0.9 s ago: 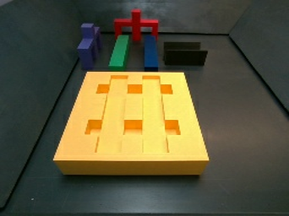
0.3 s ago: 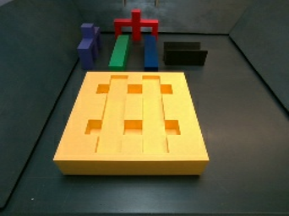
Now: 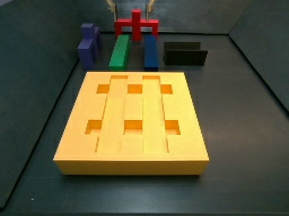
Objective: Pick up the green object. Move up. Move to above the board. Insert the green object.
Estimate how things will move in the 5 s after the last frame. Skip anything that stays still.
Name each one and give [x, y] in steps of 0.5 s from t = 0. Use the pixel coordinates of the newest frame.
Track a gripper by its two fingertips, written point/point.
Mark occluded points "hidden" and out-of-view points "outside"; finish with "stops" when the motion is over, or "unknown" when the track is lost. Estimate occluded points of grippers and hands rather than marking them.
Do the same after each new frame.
green rectangular block: [120, 54] [120, 54] [120, 54] [120, 54] [124, 54] [123, 51] [124, 52] [124, 48] [123, 42] hidden hidden
robot gripper: [116, 22]/[147, 22] [110, 37]/[140, 38] [110, 48]/[139, 48] [110, 53]/[139, 53] [117, 51]/[131, 51] [116, 48]/[131, 49] [116, 49]/[131, 50] [116, 45]/[132, 45] [116, 37]/[132, 38] outside outside

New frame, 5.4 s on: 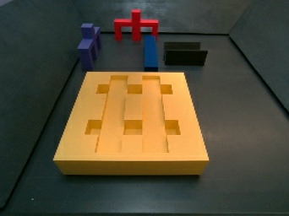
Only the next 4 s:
green rectangular block: hidden hidden [106, 18] [114, 46] [119, 72] [115, 86] [111, 101] [112, 104] [113, 108]
robot gripper: outside outside [92, 4]/[126, 5] [101, 33]/[133, 35] [107, 61]/[136, 63] [103, 77]/[130, 79] [99, 93]/[125, 95] [101, 96]/[126, 98] [102, 99]/[127, 101]

